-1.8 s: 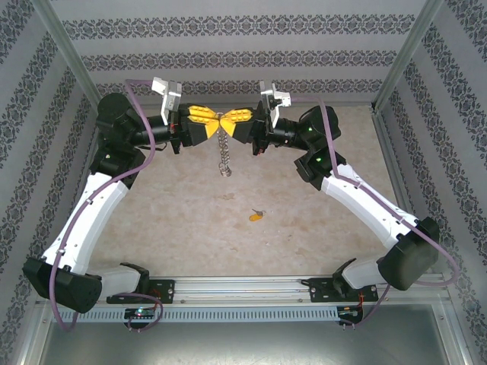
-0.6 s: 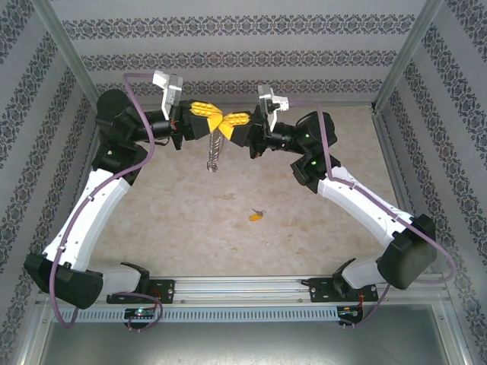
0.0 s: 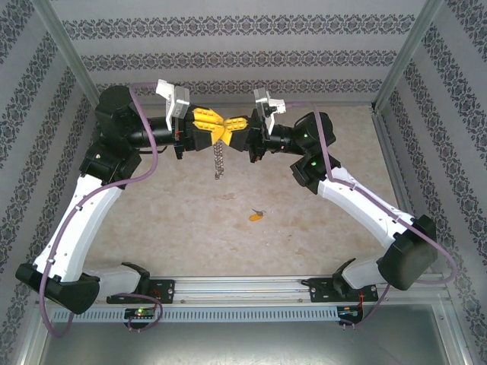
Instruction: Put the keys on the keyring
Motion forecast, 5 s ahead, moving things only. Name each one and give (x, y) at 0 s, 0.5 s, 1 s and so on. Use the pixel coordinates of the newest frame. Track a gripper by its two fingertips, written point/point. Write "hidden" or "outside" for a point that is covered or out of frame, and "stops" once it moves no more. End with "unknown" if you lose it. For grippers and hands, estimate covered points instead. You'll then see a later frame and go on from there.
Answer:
metal keyring holder with rings: (219, 151) (221, 153) (221, 154) (220, 157) (214, 175) (223, 179) (228, 180) (225, 173) (227, 162) (230, 150) (228, 143)
robot's left gripper: (223, 123)/(224, 130) (218, 123)/(219, 131) (217, 125)/(218, 129) (212, 126)/(212, 126) (214, 150)/(214, 150) (221, 152)/(221, 152) (222, 155)/(222, 155) (220, 150)/(221, 155) (209, 137)/(212, 148) (211, 121)/(213, 133) (216, 113)/(218, 126)
robot's right gripper: (218, 130)/(218, 129) (218, 131)/(218, 130) (221, 129)/(221, 129) (224, 139)/(227, 126) (238, 147)/(243, 131) (229, 165)/(232, 150) (226, 157)/(226, 154) (227, 156)/(227, 155) (227, 146)/(227, 145) (233, 128)/(233, 127) (231, 124)/(231, 124)

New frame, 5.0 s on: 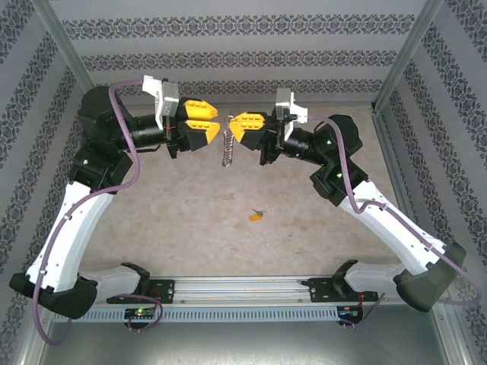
metal keyring holder with rings: (228, 142) (226, 152) (221, 148) (219, 157) (219, 166) (221, 170) (222, 167) (223, 163) (226, 162) (233, 163) (232, 168)
robot's left gripper: (217, 113)/(219, 125) (223, 115)/(224, 121) (223, 118)/(223, 118) (217, 131)/(217, 131) (222, 144)/(222, 144) (222, 144)/(223, 148) (225, 138)/(226, 145) (228, 135)/(228, 141) (229, 134)/(229, 139) (230, 138)/(230, 138) (223, 146)/(223, 146)
robot's right gripper: (231, 124)/(231, 124) (227, 124)/(227, 124) (226, 124)/(227, 119) (230, 137)/(233, 129) (224, 150)/(225, 143) (225, 148)/(225, 147) (227, 144)/(227, 143) (229, 139)/(229, 138) (230, 137)/(230, 136) (232, 137)/(232, 136) (240, 139)/(250, 122)

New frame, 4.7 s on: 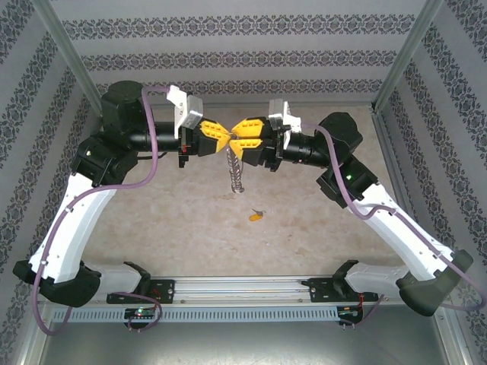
metal keyring holder with rings: (236, 164) (229, 170) (223, 176) (220, 189) (220, 189) (220, 186) (219, 184) stops
robot's left gripper: (230, 138)/(230, 138) (221, 148)/(221, 148) (221, 155)/(221, 155) (216, 171)/(216, 171) (213, 168)/(213, 168) (214, 164)/(214, 164) stops
robot's right gripper: (231, 142)/(233, 131) (254, 139)/(265, 126) (265, 166)/(282, 160) (258, 201)/(271, 198) (256, 212)/(268, 209) (252, 210)/(264, 207) (254, 211)/(264, 209) (256, 213)/(264, 211) (258, 214)/(264, 213) stops

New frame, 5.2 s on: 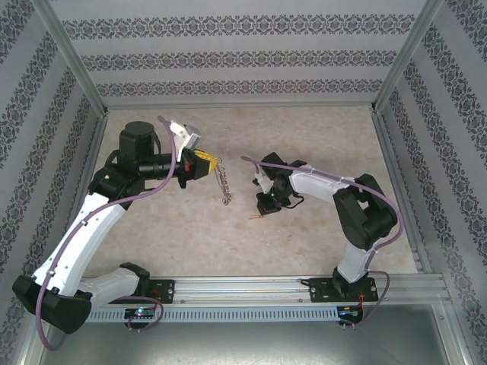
metal keyring holder with rings: (222, 182) (221, 180) (218, 171) (217, 170) (218, 173) (218, 172) (218, 171) (218, 172) (218, 171) (217, 169) (217, 167)
key with yellow tag: (258, 215) (257, 197) (245, 154) (228, 156) (224, 156) stops
robot's left gripper: (216, 162)/(216, 162) (216, 161)/(216, 161) (214, 151)/(214, 151) stops
robot's right gripper: (262, 213)/(263, 213) (258, 190)/(259, 189) (245, 146)/(246, 146) (227, 147)/(228, 146) (222, 146)/(222, 145) (219, 146)/(219, 146) (217, 145)/(218, 144) (218, 145)/(219, 144) (219, 144)/(219, 144) (221, 143)/(222, 143) (221, 143)/(223, 141)

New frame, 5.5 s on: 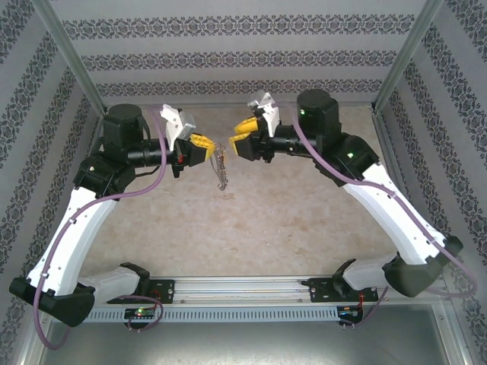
metal keyring holder with rings: (219, 167) (221, 162) (222, 156) (224, 163) (226, 173) (226, 178) (226, 179) (227, 173) (228, 168) (229, 165) (229, 162)
key with yellow tag: (222, 156) (225, 152) (228, 148) (231, 149) (231, 157) (231, 160) (231, 162) (232, 160) (233, 158) (233, 154) (233, 150)
robot's left gripper: (215, 147)/(215, 147) (219, 136)/(219, 136) (220, 134)/(220, 134) (220, 130)/(220, 134) (215, 140)/(218, 150) (218, 151)/(220, 160) (221, 155)/(222, 159) (222, 157)/(222, 157) (224, 148)/(224, 148) (224, 141)/(224, 141) (220, 135)/(221, 143)
robot's right gripper: (230, 141)/(236, 131) (230, 145)/(233, 132) (223, 140)/(224, 133) (224, 135)/(224, 134) (224, 148)/(224, 147) (227, 154)/(227, 153) (225, 157)/(225, 156) (225, 160)/(226, 152) (229, 150)/(230, 145) (229, 143)/(229, 138) (229, 140)/(229, 139)

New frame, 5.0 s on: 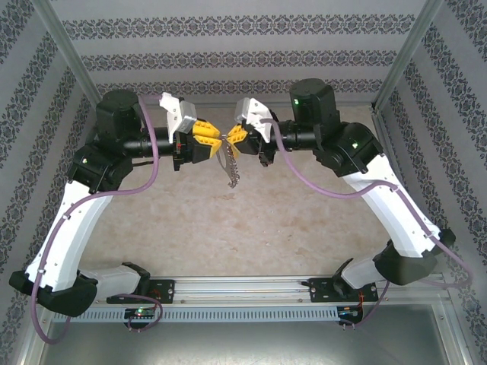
metal keyring holder with rings: (229, 162) (228, 167) (227, 173) (226, 176) (227, 173) (223, 166) (221, 163) (221, 163) (221, 164) (223, 166) (222, 174)
key with yellow tag: (233, 150) (233, 155) (232, 159) (233, 163) (233, 161) (228, 151) (227, 152) (227, 151) (231, 148) (232, 155) (230, 160)
robot's left gripper: (219, 135)/(221, 143) (218, 145)/(220, 154) (221, 148)/(223, 156) (221, 152)/(221, 155) (222, 155)/(222, 155) (223, 142)/(223, 142) (224, 139)/(224, 139) (223, 139)/(223, 139) (222, 138)/(223, 145) (215, 141)/(218, 152) (219, 147)/(221, 156)
robot's right gripper: (229, 140)/(229, 139) (228, 148)/(228, 147) (227, 150)/(227, 149) (225, 155)/(225, 154) (225, 156)/(225, 151) (227, 144)/(228, 139) (228, 140)/(228, 139) (227, 140)/(227, 137) (226, 142)/(226, 141) (228, 148)/(228, 148) (228, 154)/(228, 154)

